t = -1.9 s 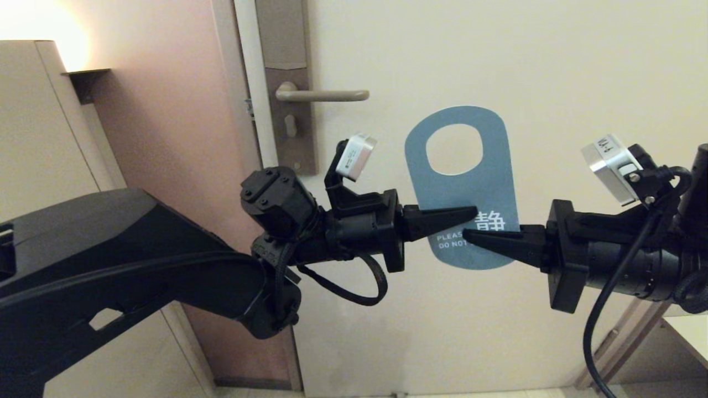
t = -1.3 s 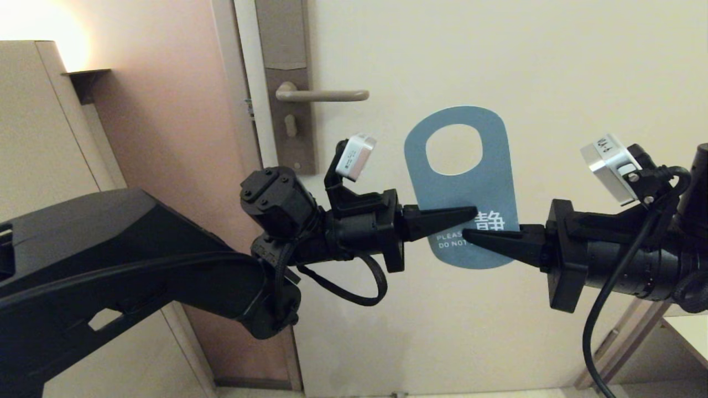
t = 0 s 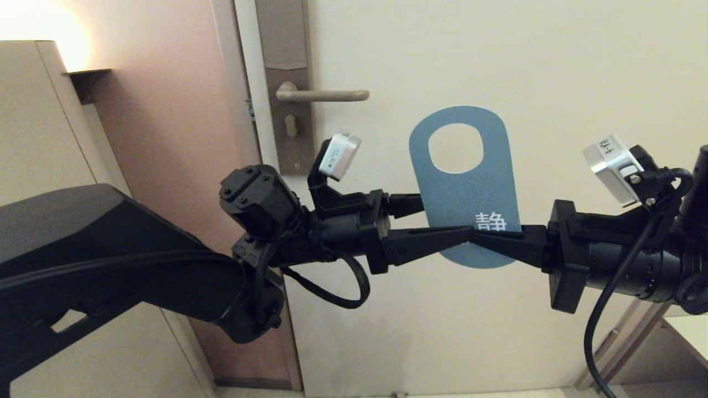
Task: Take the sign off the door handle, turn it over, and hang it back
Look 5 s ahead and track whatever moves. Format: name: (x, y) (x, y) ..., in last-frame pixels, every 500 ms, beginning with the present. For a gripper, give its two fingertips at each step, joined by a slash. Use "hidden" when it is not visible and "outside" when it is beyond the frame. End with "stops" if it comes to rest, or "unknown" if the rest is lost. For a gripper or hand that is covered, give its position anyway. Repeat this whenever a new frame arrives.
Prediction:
blue and white door hanger sign: (465, 187) (466, 187) (467, 190) (468, 195) (470, 196) (474, 198) (480, 201) (482, 200) (489, 201) (497, 201) (510, 197)
robot's left gripper: (450, 203)/(472, 237) (411, 193)/(429, 222) (394, 185)/(411, 214) (380, 181)/(388, 196) (344, 192)/(345, 193) (297, 222)/(297, 223) (247, 261)/(248, 261) (225, 255)/(225, 256) (175, 231)/(175, 232) (133, 282)/(133, 283) (69, 387)/(70, 389)
robot's right gripper: (467, 230)/(468, 229) (468, 230)/(469, 228) (469, 230)/(470, 229) (469, 236)/(470, 235) (470, 235)/(471, 234) (476, 236)/(476, 235) (482, 239)/(482, 238) (484, 239)/(485, 238) (486, 239)/(486, 237) (496, 240)/(496, 239) (508, 236)/(509, 235)

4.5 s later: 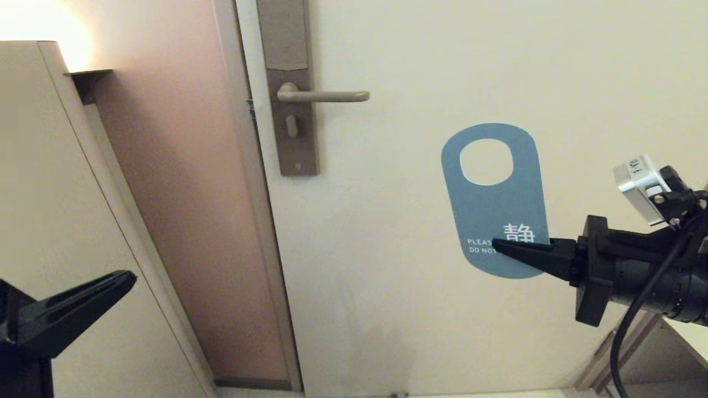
blue and white door hanger sign: (496, 201) (510, 197) (521, 191) (526, 193) (534, 196) (540, 199) (541, 179) (521, 133) (503, 121) (491, 117) (472, 103)
robot's left gripper: (136, 278)/(136, 280) (72, 383)/(73, 385) (37, 387)/(39, 388) outside outside outside stops
robot's right gripper: (495, 240)/(496, 239) (507, 237)/(508, 236) (517, 229)/(518, 228) (522, 231)/(523, 230) (529, 233)/(530, 232) (536, 235)/(536, 234) (535, 211)/(536, 210) (512, 168)/(513, 167) (497, 153)/(498, 153) (496, 151)/(497, 150) (468, 134)/(469, 133)

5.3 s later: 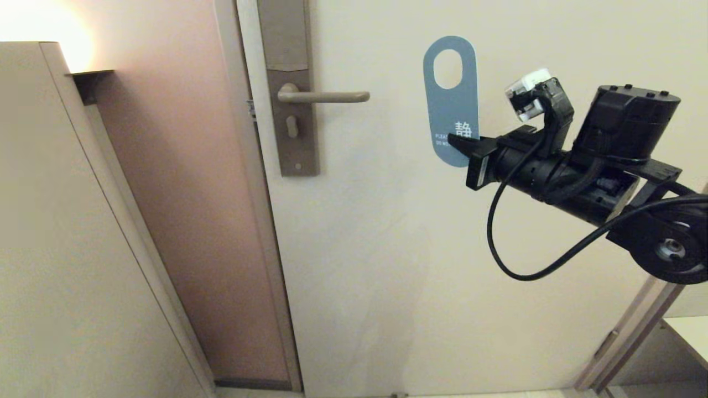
blue and white door hanger sign: (451, 102) (426, 103) (401, 104) (387, 109) (381, 116) (369, 125) (354, 123) (335, 123) (310, 136) stops
robot's right gripper: (450, 135)/(451, 134) (430, 126)/(431, 126) (402, 131)/(404, 130) (382, 144)/(383, 143) (375, 147)/(376, 146) (370, 154)/(372, 153) (361, 156)/(362, 156) (334, 151)/(335, 151) (303, 163)/(304, 162) (292, 170)/(309, 161) (280, 177)/(324, 155)

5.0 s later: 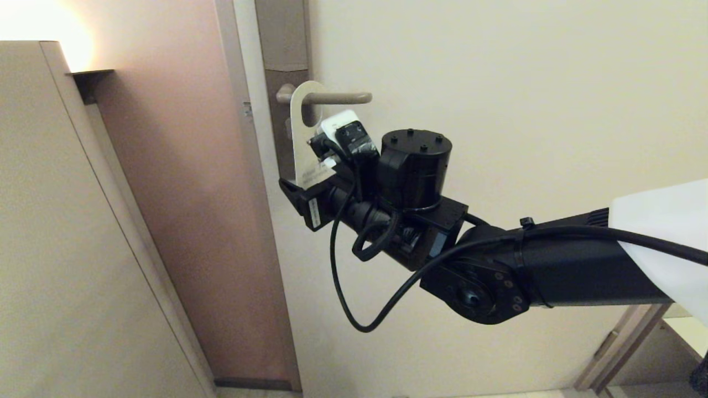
blue and white door hanger sign: (313, 138) (314, 138) (314, 138) (316, 138) (316, 138) (315, 138) (311, 137) (304, 137) (295, 137) (288, 137) (287, 136)
robot's right gripper: (280, 177)/(324, 155) (287, 178)/(341, 151) (293, 166)/(353, 138) (316, 155)/(346, 142) (331, 151)/(332, 150) (328, 155)/(329, 155) (317, 142)/(318, 141) (297, 130)/(298, 130) (284, 123)/(286, 122) (284, 131)/(285, 131) (284, 149)/(286, 149)

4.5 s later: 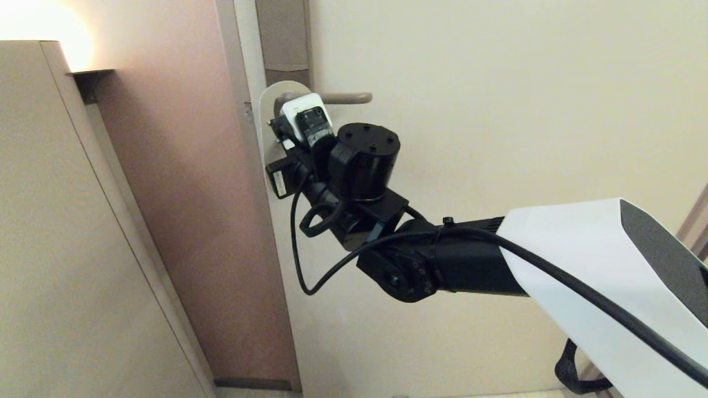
robot's right gripper: (284, 132)/(285, 132) (285, 150)/(286, 149) (301, 140)/(302, 139) (290, 137)/(291, 137) (269, 140)/(270, 139) (265, 146)/(266, 146) (291, 146)/(293, 145) (411, 120)/(412, 120) (561, 107)/(562, 107) (658, 130)/(660, 129) outside

